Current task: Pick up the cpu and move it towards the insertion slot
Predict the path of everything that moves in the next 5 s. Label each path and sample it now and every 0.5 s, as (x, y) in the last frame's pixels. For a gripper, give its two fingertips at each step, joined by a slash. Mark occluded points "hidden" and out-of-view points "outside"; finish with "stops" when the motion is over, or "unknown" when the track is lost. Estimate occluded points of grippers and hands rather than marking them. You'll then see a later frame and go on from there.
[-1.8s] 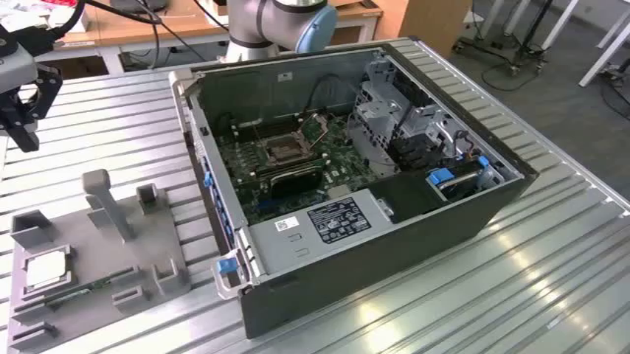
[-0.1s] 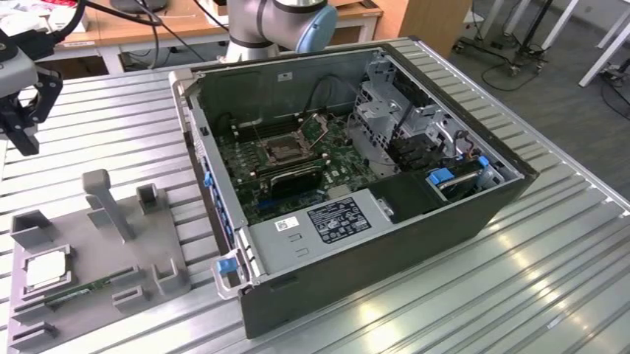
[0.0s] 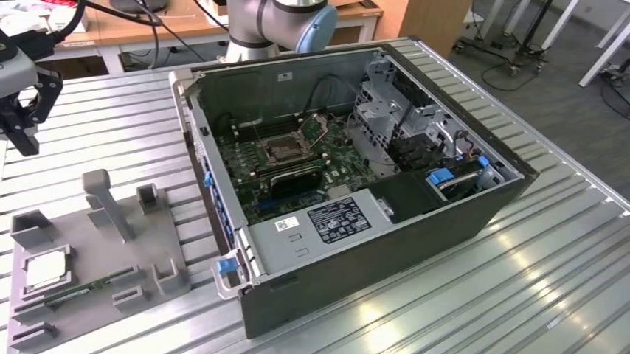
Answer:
gripper: (97, 201)/(97, 202) (97, 202)/(97, 202) (97, 203)/(97, 203) (98, 204)/(97, 204) (98, 204)/(97, 204) (98, 205)/(97, 205) (98, 207)/(98, 207) (98, 207)/(98, 207) (99, 209)/(98, 209) (100, 212)/(100, 212) (101, 215)/(101, 215)

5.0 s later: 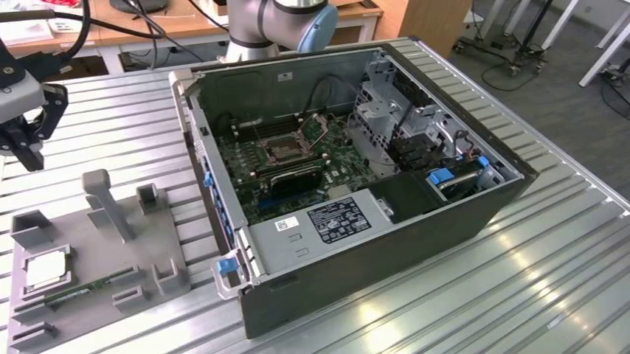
gripper: (101, 215)/(101, 215) (102, 219)/(102, 219) (103, 223)/(102, 223) (104, 225)/(103, 226) (105, 228)/(104, 228) (105, 229)/(104, 229) (105, 229)/(104, 229) (105, 231)/(105, 231) stops

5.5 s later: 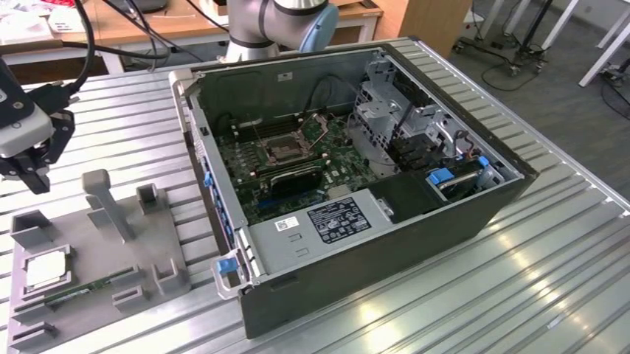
gripper: (106, 236)/(106, 236) (107, 237)/(106, 237) (107, 238)/(107, 239) (108, 240)/(107, 241) (108, 241)/(107, 241) (108, 241)/(107, 241) (108, 243)/(107, 243) (108, 244)/(108, 244) (108, 246)/(108, 246) stops

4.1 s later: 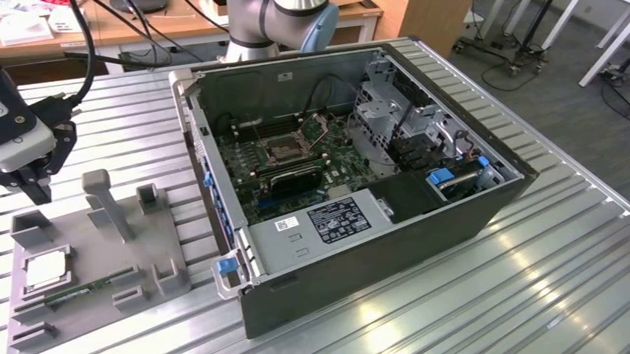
gripper: (108, 246)/(108, 246) (109, 248)/(108, 248) (109, 250)/(108, 251) (109, 253)/(109, 254) (109, 257)/(109, 257) (109, 260)/(109, 260) stops

